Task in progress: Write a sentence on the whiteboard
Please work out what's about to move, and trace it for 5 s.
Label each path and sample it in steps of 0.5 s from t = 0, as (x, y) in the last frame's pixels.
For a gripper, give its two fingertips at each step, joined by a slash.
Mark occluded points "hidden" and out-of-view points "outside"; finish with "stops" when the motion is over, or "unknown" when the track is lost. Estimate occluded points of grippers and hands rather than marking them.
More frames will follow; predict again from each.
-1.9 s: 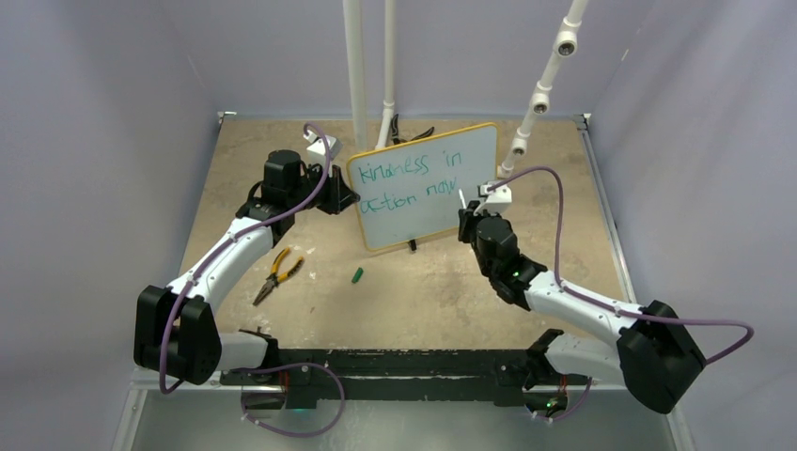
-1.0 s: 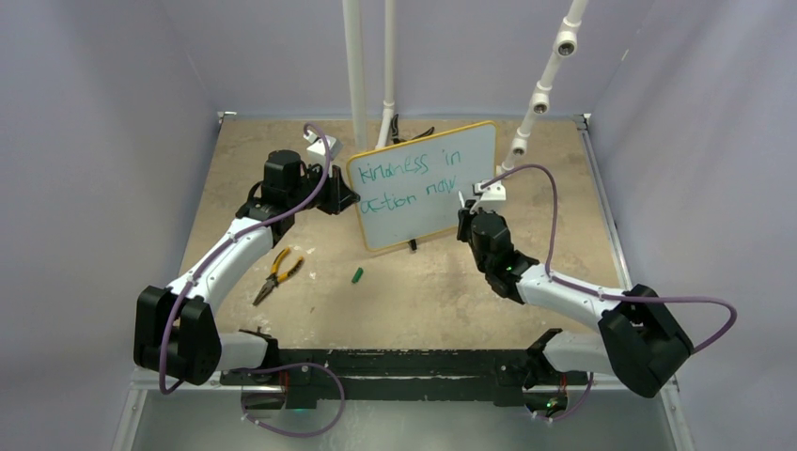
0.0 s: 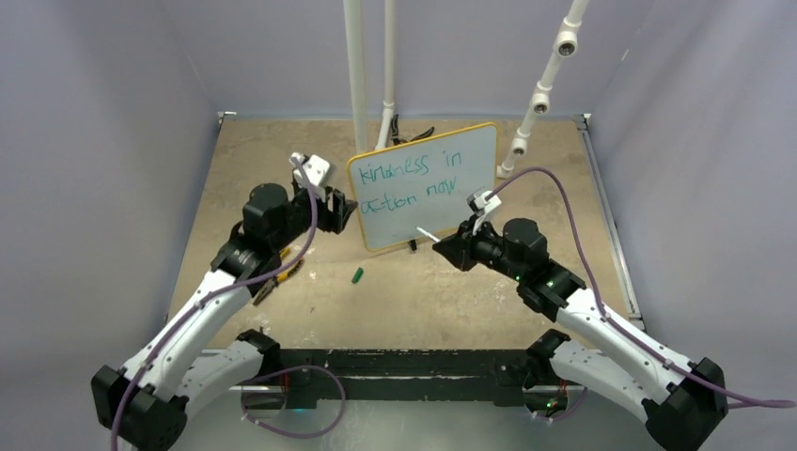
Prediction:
white marker pen: (437, 240) (422, 280) (421, 292) (419, 293) (417, 286) (409, 266) (407, 253) (412, 254) (413, 255) (418, 252) (427, 247)
robot's left gripper: (334, 188)/(355, 201) (398, 255)/(405, 279) (407, 278)/(412, 302) (409, 284)/(413, 307) (417, 297)/(417, 299) (402, 283)/(404, 285) (408, 272)/(409, 274) (413, 274)/(414, 276) (414, 276)/(415, 278) (387, 268)/(400, 275) (342, 275)/(361, 278)
robot's right gripper: (435, 243)/(436, 242) (423, 283)/(423, 282) (421, 292)/(422, 292) (420, 293)/(420, 292) (418, 295)/(420, 290) (416, 258)/(429, 245) (414, 250)/(421, 241) (410, 251)/(411, 249) (408, 250)/(408, 249) (419, 242)/(419, 242) (429, 237)/(429, 237)

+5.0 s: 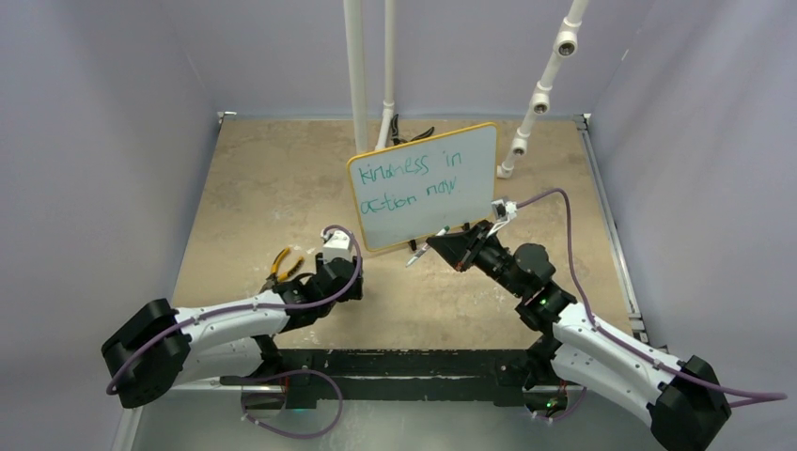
robot's left gripper: (342, 275)/(361, 278) (359, 277)/(377, 281) (396, 281)/(412, 286) (379, 264)/(392, 270) (369, 254)/(384, 260) (366, 262)/(381, 268) (363, 270)/(378, 276) (362, 279)/(377, 286) (363, 282)/(373, 286) (364, 283)/(372, 286) (368, 287)/(370, 288)

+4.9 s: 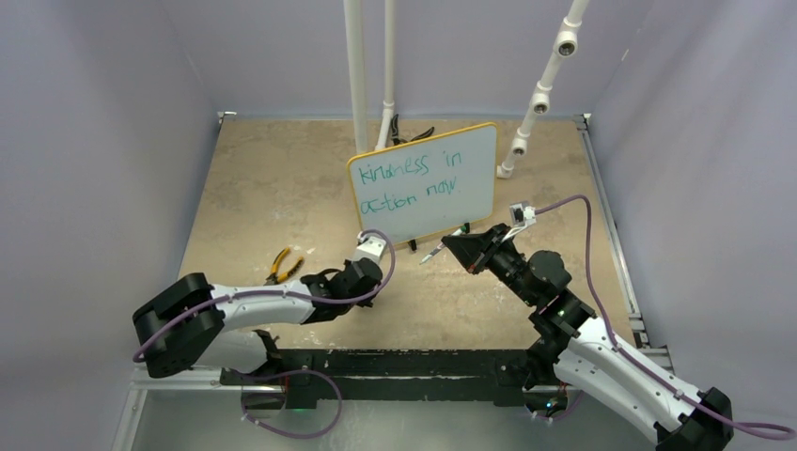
white marker pen: (441, 247) (431, 258) (422, 267) (421, 267) (421, 267) (422, 267) (422, 267) (423, 267) (422, 268) (419, 270) (417, 273)
green marker cap: hidden (383, 291) (396, 293) stops
robot's left gripper: (368, 285)/(370, 286) (386, 290)/(388, 291) (397, 293)/(398, 294) stops
robot's right gripper: (445, 236)/(445, 236) (433, 248)/(434, 248) (425, 255)/(426, 255) (424, 255)/(425, 255) (424, 255)/(425, 255) (425, 255)/(425, 255) (426, 256)/(426, 255) (427, 255)/(427, 255) (425, 256)/(425, 256) (420, 260)/(421, 260) (417, 266)/(418, 266)

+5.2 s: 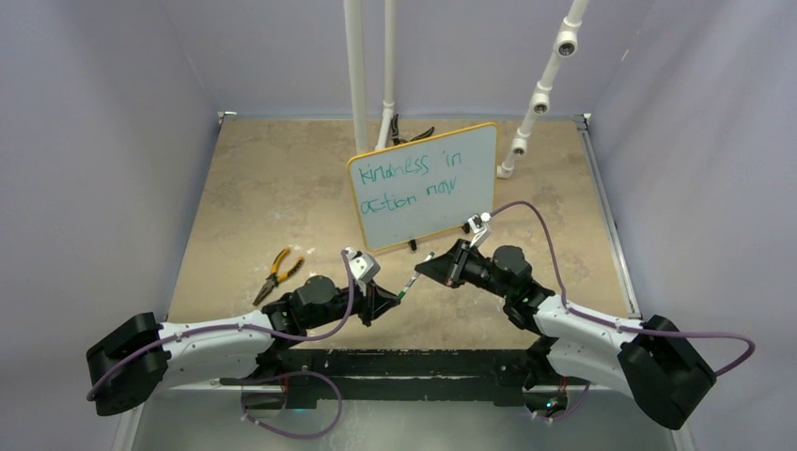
robot's left gripper: (399, 296)/(400, 298) (399, 297)/(400, 299) (403, 295)/(404, 296) (402, 290)/(406, 294) (394, 286)/(408, 300) (399, 295)/(412, 308) (406, 304)/(410, 308) (409, 305)/(410, 307) (405, 309)/(407, 310) stops

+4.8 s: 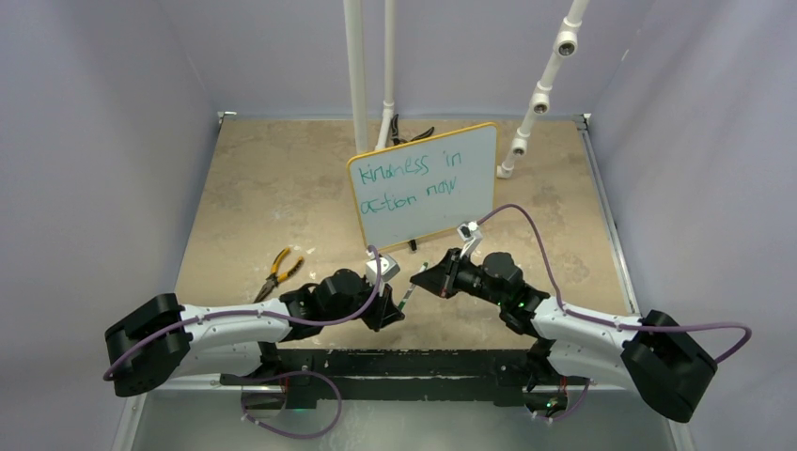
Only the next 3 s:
robot's left gripper: (402, 310)/(404, 312) (400, 311)/(401, 312) (396, 314)/(397, 315) (394, 314)/(395, 316) (392, 312)/(393, 313) (376, 258)/(388, 264) (335, 241)/(360, 243)
robot's right gripper: (411, 281)/(411, 280) (408, 282)/(409, 282) (402, 287)/(402, 287) (397, 289)/(397, 288) (398, 286)/(398, 286) (417, 288)/(417, 288) (430, 274)/(456, 278)

